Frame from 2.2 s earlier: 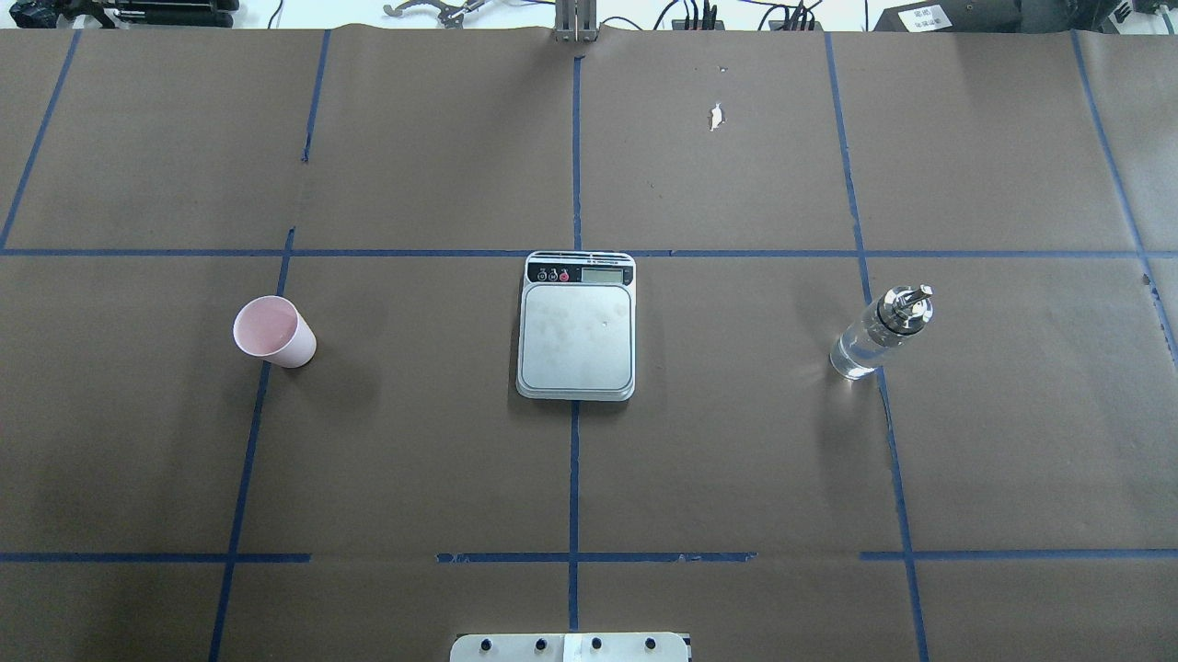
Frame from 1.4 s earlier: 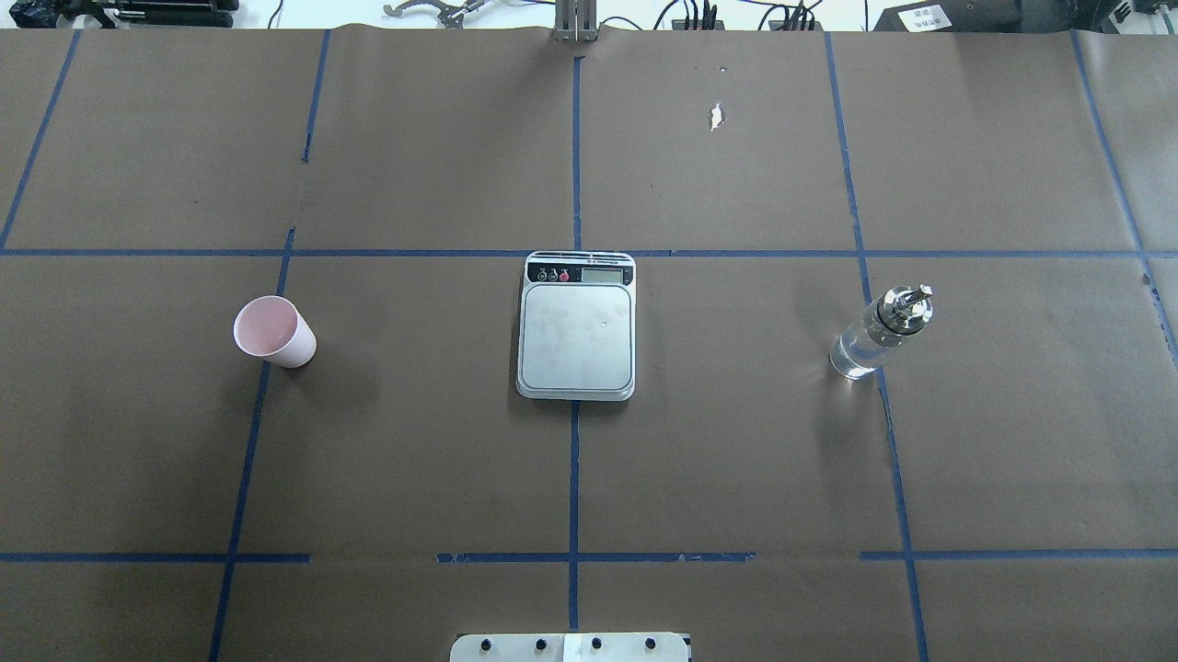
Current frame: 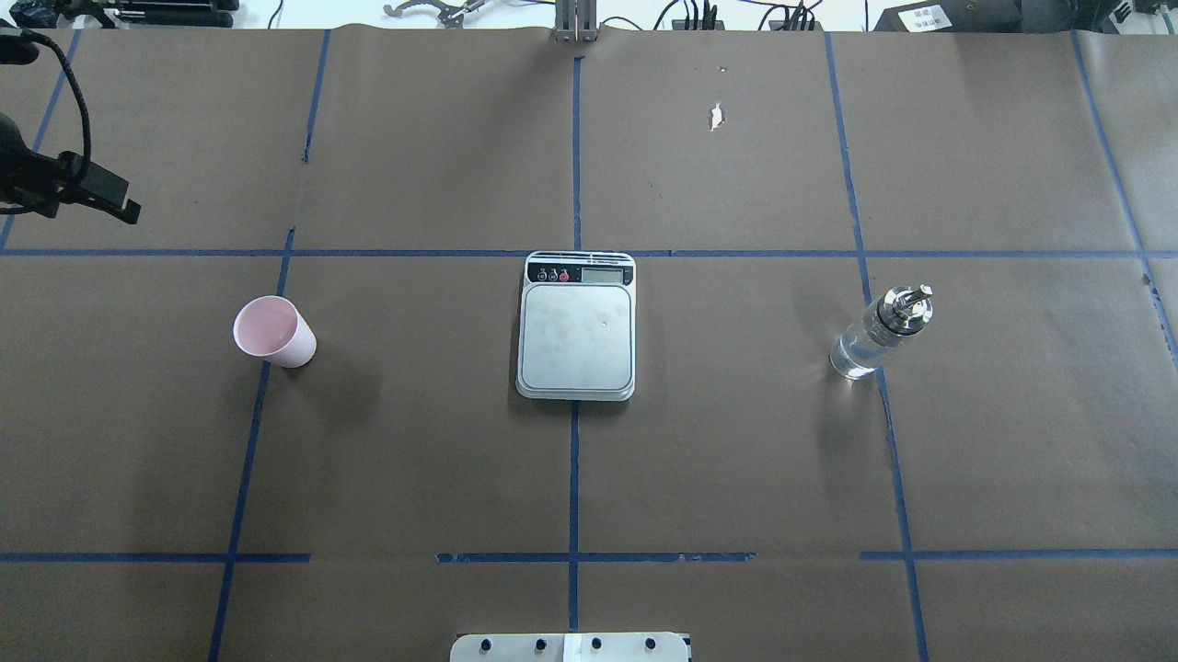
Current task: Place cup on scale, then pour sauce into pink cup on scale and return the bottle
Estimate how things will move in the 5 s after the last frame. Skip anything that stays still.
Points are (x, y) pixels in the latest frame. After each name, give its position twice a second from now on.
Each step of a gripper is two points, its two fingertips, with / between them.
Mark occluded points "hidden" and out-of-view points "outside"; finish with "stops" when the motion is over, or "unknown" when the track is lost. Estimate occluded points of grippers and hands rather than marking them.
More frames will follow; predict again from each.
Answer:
pink cup: (274, 331) (274, 331) (274, 331) (274, 331) (274, 331) (274, 331) (287, 323) (310, 307) (333, 292) (498, 292) (562, 306)
robot's left gripper: (53, 207)/(128, 215) (156, 265)/(227, 251) (190, 297)/(260, 282) (197, 315)/(266, 302) (205, 329)/(271, 317) (218, 337)/(272, 328) (244, 336)/(255, 334) (246, 331)/(248, 331) (315, 292)/(318, 291) (471, 299)/(473, 298) (530, 315)/(533, 314)

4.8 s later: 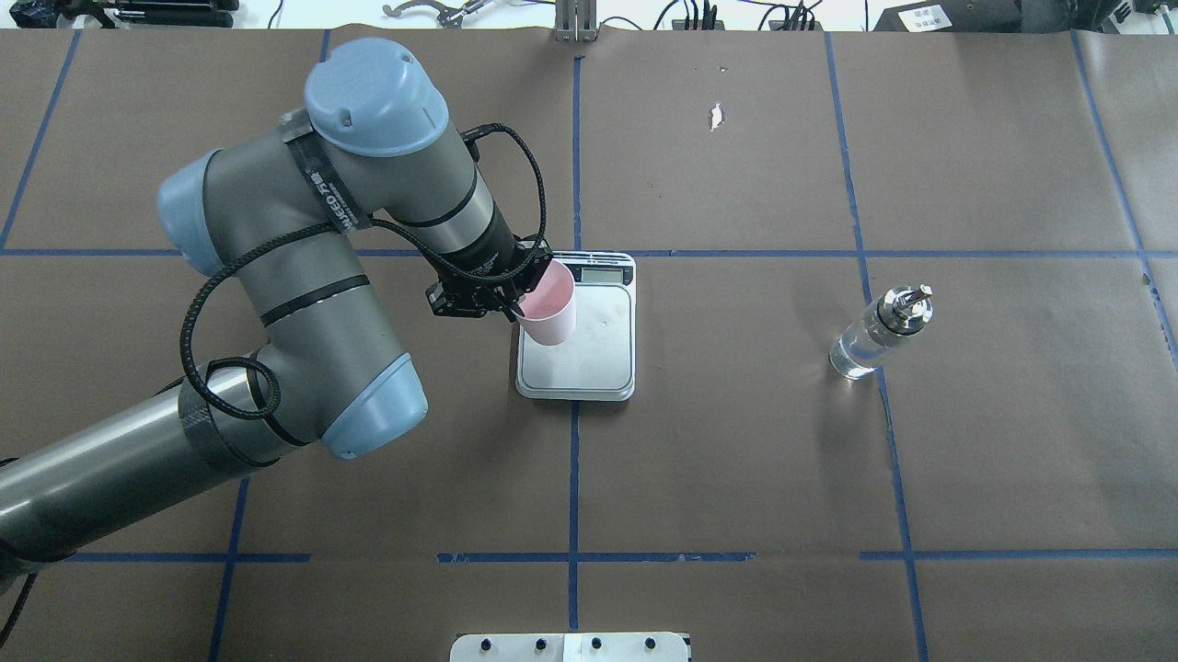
pink cup: (547, 303) (580, 310) (584, 313) (572, 316) stops
robot's left gripper: (512, 312)/(515, 310) (549, 318)/(552, 317) (553, 322)/(555, 321) (538, 323)/(553, 316) (471, 313)/(545, 285) (386, 265)/(466, 244) (242, 203)/(331, 200) (154, 157)/(245, 168) (115, 153)/(205, 172) stops
robot's right gripper: outside outside outside outside (1165, 211)/outside (1049, 286)/(1137, 295) (943, 350)/(1031, 359) (916, 400)/(999, 396) (901, 397)/(975, 388) (896, 386)/(968, 376) (868, 388)/(939, 376)

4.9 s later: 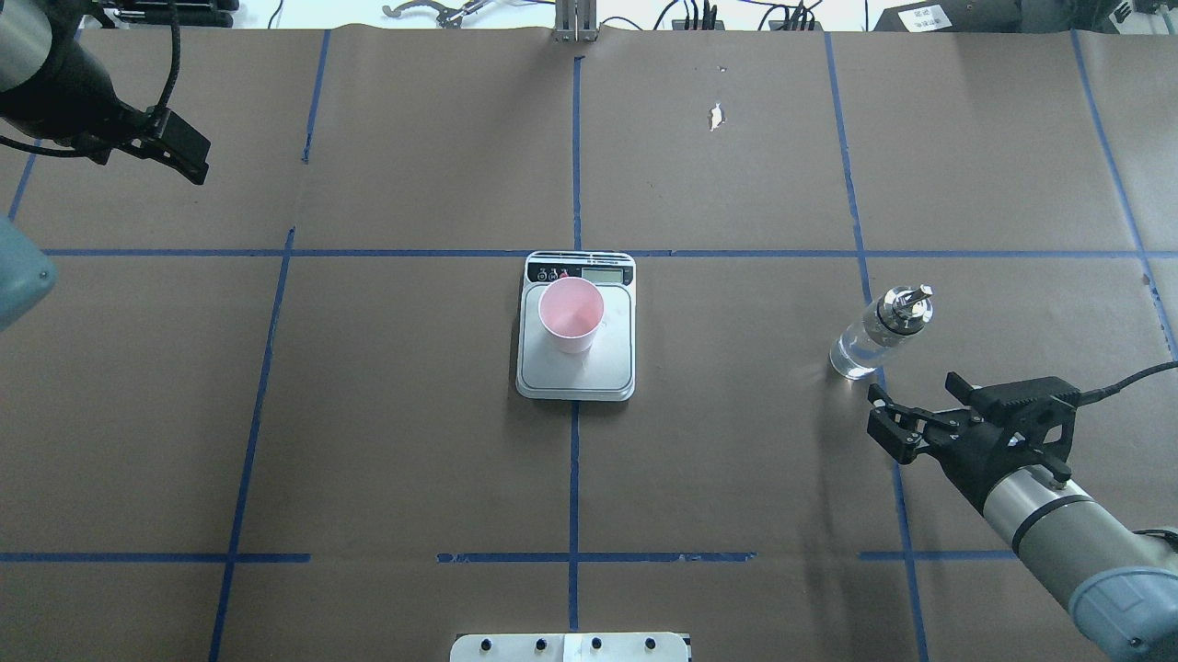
clear bottle with metal spout: (878, 335) (878, 335) (878, 335) (878, 335) (878, 335) (878, 335) (878, 334) (878, 332) (874, 319) (863, 288) (852, 256)
robot's left gripper: (109, 156)/(199, 175) (108, 158)/(198, 178) (111, 154)/(199, 173) (111, 152)/(199, 170) (112, 151)/(199, 170) (112, 151)/(200, 169) (112, 150)/(201, 168) (113, 150)/(201, 168) (112, 151)/(201, 168) (108, 147)/(197, 164) (89, 135)/(179, 156)
robot's right gripper: (871, 388)/(942, 377) (862, 386)/(933, 371) (869, 375)/(940, 360) (853, 367)/(923, 354) (854, 355)/(923, 342) (843, 345)/(913, 332) (837, 333)/(906, 320) (840, 326)/(909, 315) (836, 319)/(893, 310) (825, 289)/(874, 281) (823, 259)/(875, 245)

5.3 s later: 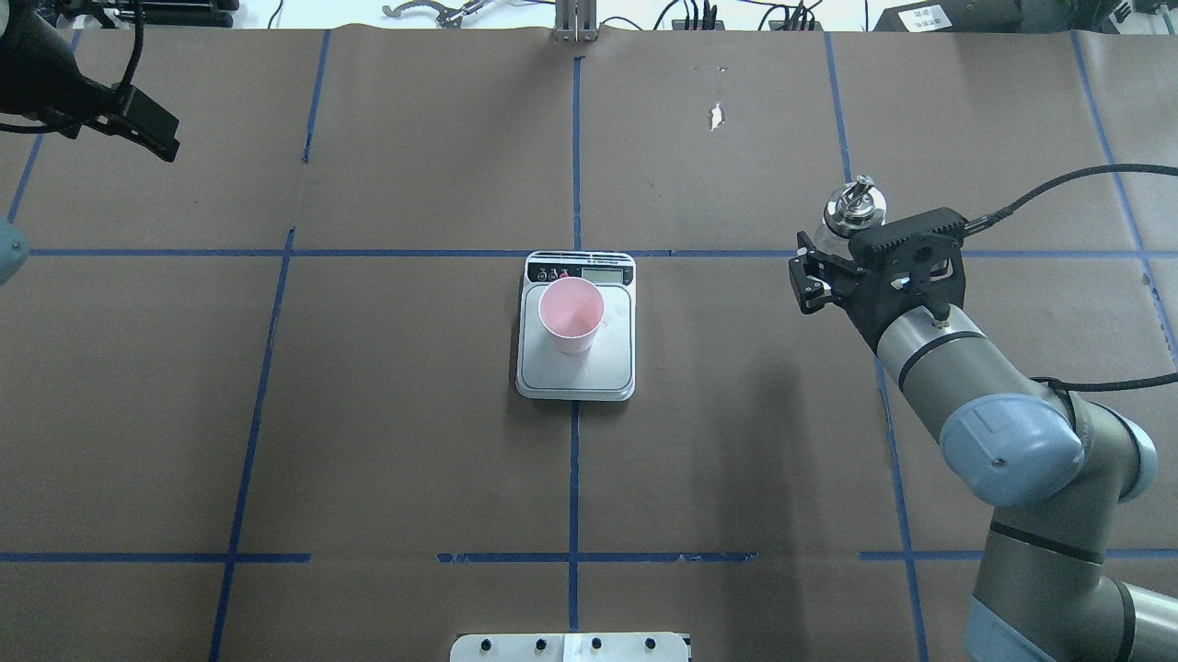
clear bottle with metal spout: (845, 235) (818, 219) (790, 217) (754, 235) (742, 256) (723, 257) (717, 252) (711, 248) stops
robot's left gripper: (80, 130)/(169, 152) (60, 122)/(151, 145) outside/(53, 131) outside outside outside outside outside outside stops
robot's right gripper: (803, 241)/(857, 225) (784, 225)/(839, 203) (768, 218)/(818, 186) (734, 240)/(777, 206) (724, 256)/(761, 225) (708, 254)/(737, 226) (708, 249)/(730, 221) (706, 246)/(721, 218) (694, 242)/(702, 214) stops

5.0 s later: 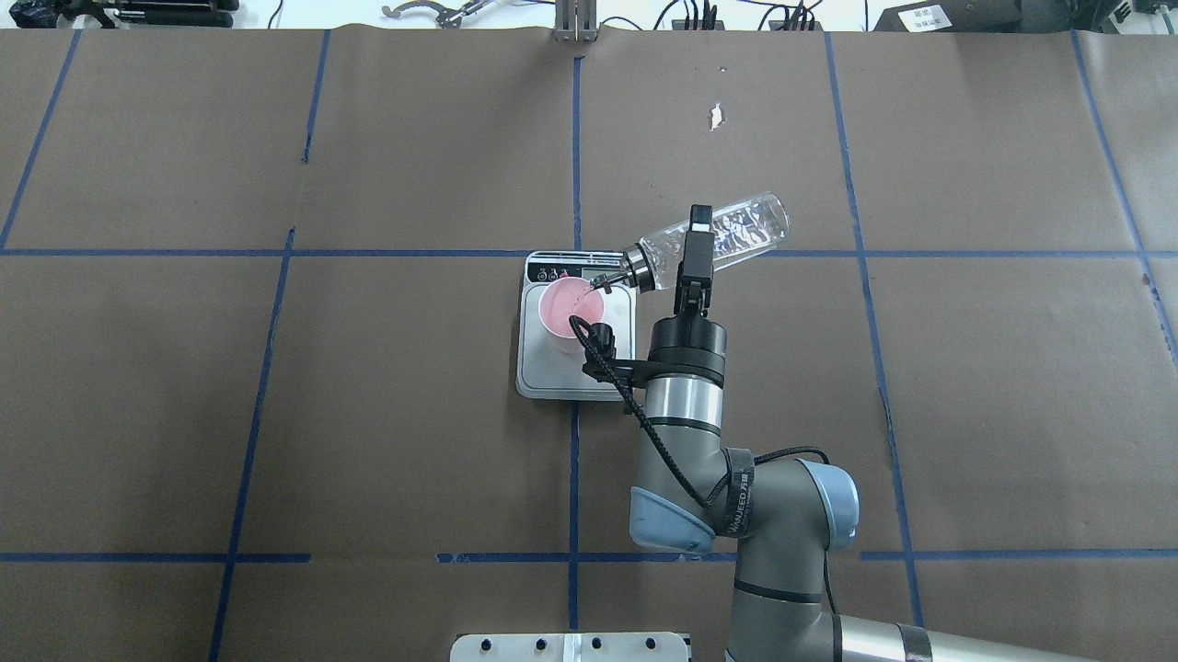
clear bottle with metal spout: (703, 243) (704, 243) (705, 243) (707, 243) (704, 243) (697, 245) (688, 248) (713, 257) (762, 262) (845, 246) (880, 259)
robot's right gripper: (697, 239)/(700, 212) (698, 239)/(701, 212) (698, 240)/(703, 212) (699, 240)/(704, 213) (696, 239)/(704, 211) (688, 241)/(703, 212) (669, 246)/(698, 217) (679, 251)/(725, 228) (741, 251)/(795, 235) (805, 233)/(861, 225) (840, 246)/(893, 242)

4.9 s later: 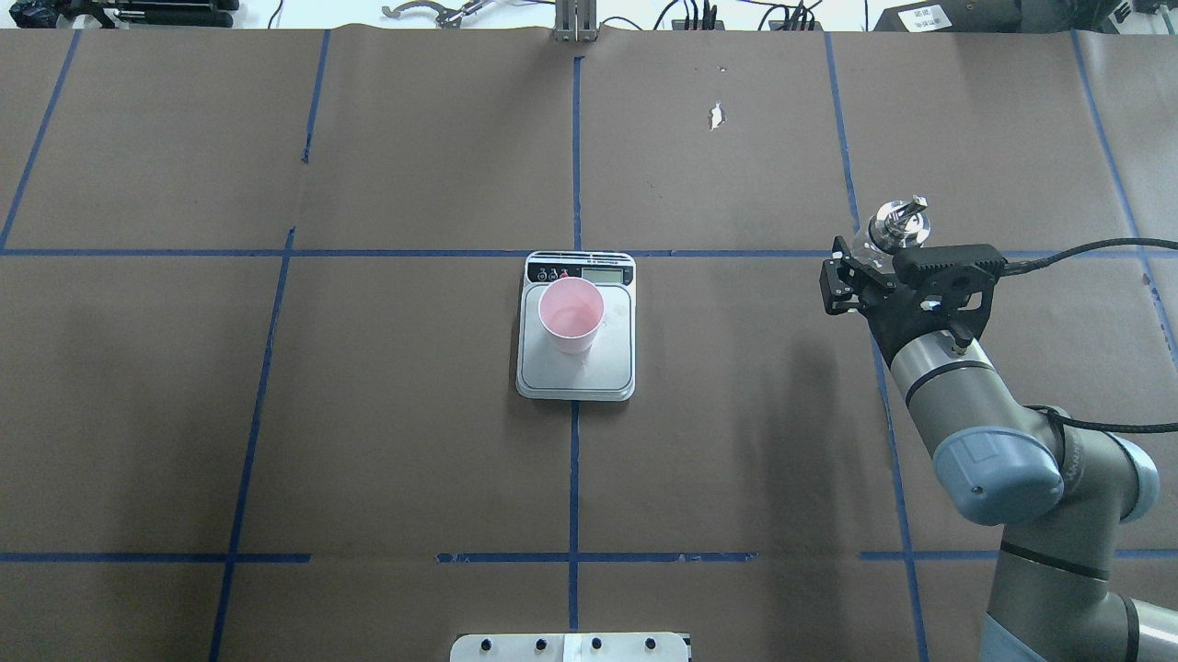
clear bottle with metal spout: (880, 256) (880, 272) (885, 279) (890, 285) (894, 290) stops
robot's right gripper: (837, 243)/(891, 239) (843, 261)/(895, 257) (855, 270)/(904, 268) (857, 274)/(906, 272) (862, 279)/(911, 277) (864, 276)/(913, 274) (866, 273)/(915, 272) (864, 271)/(914, 270) (854, 273)/(924, 271) (858, 274)/(928, 271) (873, 275)/(945, 273)

